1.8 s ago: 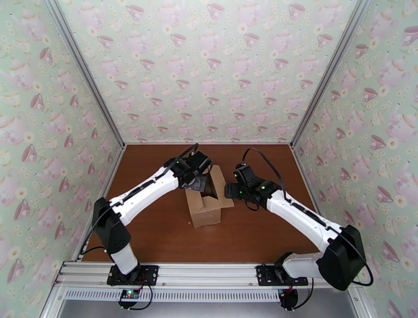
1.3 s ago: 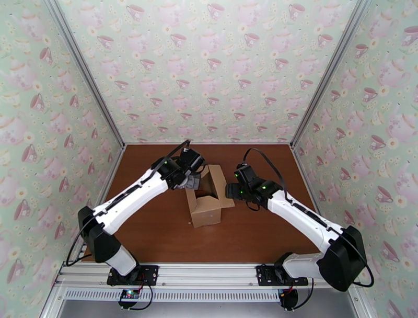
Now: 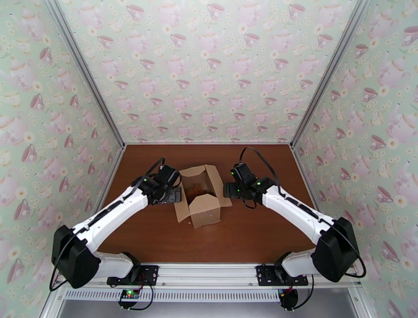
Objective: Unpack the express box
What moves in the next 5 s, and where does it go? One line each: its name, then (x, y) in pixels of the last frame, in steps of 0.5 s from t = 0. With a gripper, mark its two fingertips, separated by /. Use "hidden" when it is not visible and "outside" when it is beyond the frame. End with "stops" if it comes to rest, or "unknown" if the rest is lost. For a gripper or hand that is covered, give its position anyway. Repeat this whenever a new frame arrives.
brown cardboard box: (202, 196) (201, 196) (199, 195) (198, 194) (196, 192) stops
left gripper: (178, 198)/(180, 199) (183, 203)/(185, 204) (187, 207)/(188, 208) (184, 206)/(185, 208) (181, 206)/(183, 207) (180, 203)/(182, 204) (175, 200)/(177, 200) (165, 196)/(167, 197) (159, 199)/(161, 200) (159, 199)/(160, 200) (162, 195)/(164, 196)
right gripper: (225, 194)/(225, 192) (220, 187)/(220, 185) (216, 180)/(215, 178) (212, 172)/(212, 170) (210, 169)/(210, 167) (212, 188)/(211, 186) (214, 196)/(213, 194) (214, 197)/(214, 195) (214, 197)/(214, 195) (208, 193)/(207, 191) (203, 198)/(201, 197)

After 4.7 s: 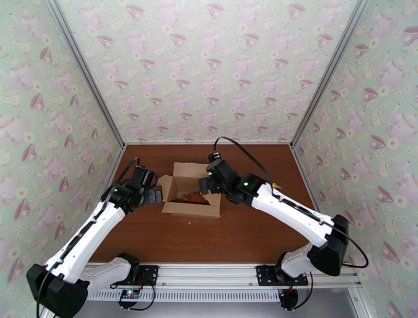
brown cardboard box: (193, 192) (193, 192) (194, 192) (193, 192) (192, 192) (193, 192) (193, 191) (193, 186) (193, 180) stops
brown plush monkey: (196, 199) (196, 199) (197, 199) (197, 199) (197, 199) (197, 199) (196, 197) (195, 192) (195, 186) stops
left gripper: (159, 197)/(161, 198) (164, 195)/(166, 196) (168, 199)/(169, 200) (167, 200)/(168, 202) (166, 201)/(167, 202) (166, 201)/(167, 202) (169, 198)/(170, 199) (176, 193)/(177, 194) (182, 184)/(183, 186) (183, 182)/(184, 183) (181, 179)/(183, 180)
right gripper: (203, 191)/(202, 189) (203, 201)/(202, 200) (207, 203)/(206, 202) (211, 203)/(210, 201) (220, 202)/(218, 201) (227, 203)/(225, 202) (227, 201)/(226, 199) (226, 193)/(225, 191) (225, 188)/(225, 186) (225, 182)/(225, 180) (211, 171)/(211, 169)

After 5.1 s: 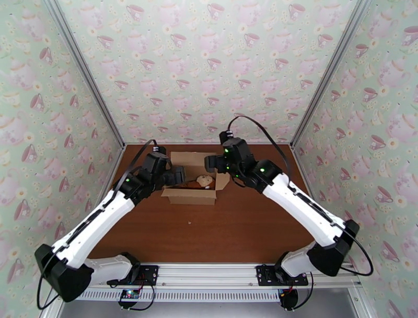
brown plush monkey: (195, 185) (195, 185) (195, 185) (194, 187) (193, 187) (192, 187) (191, 186) (191, 180) (191, 172) (194, 166) (202, 168)
left gripper: (181, 178)/(182, 179) (170, 182)/(171, 183) (165, 183)/(166, 185) stops
right gripper: (208, 169)/(207, 167) (186, 182)/(186, 180) (185, 189)/(184, 184) (186, 192)/(184, 183) (190, 191)/(189, 183) (195, 190)/(193, 183) (195, 186)/(194, 182) (196, 179)/(195, 175) (197, 171)/(196, 166) (201, 163)/(200, 158) (211, 164)/(211, 158)

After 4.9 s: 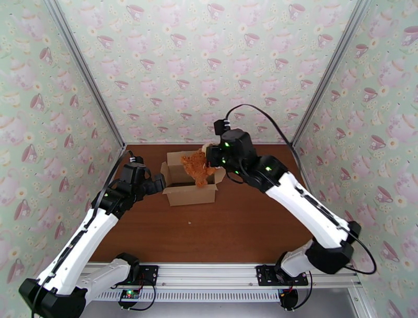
brown plush monkey: (201, 166) (209, 179) (217, 193) (222, 210) (220, 219) (216, 221) stops
left gripper: (163, 185)/(165, 186) (163, 185)/(164, 186) (162, 185)/(163, 186) (162, 185)/(163, 186) (162, 185)/(163, 186) (162, 185)/(163, 186) (162, 185)/(163, 186) (162, 185)/(163, 187) (157, 184)/(159, 186) (141, 176)/(145, 179) (126, 181)/(146, 178)
right gripper: (210, 161)/(209, 156) (218, 174)/(217, 169) (227, 187)/(226, 181) (231, 204)/(230, 199) (228, 213)/(227, 208) (222, 216)/(221, 210) (218, 216)/(218, 203) (221, 204)/(227, 192) (239, 188)/(255, 179) (251, 179)/(272, 179) (256, 178)/(281, 181)

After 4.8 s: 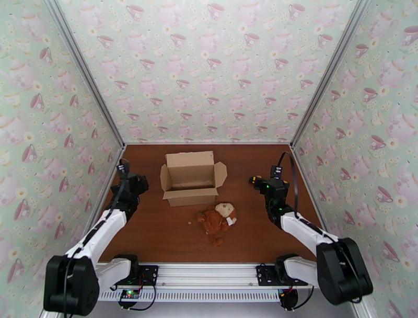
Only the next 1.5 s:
left gripper: (129, 178)/(144, 177) (121, 185)/(148, 178) (129, 184)/(154, 181) (129, 184)/(155, 180)

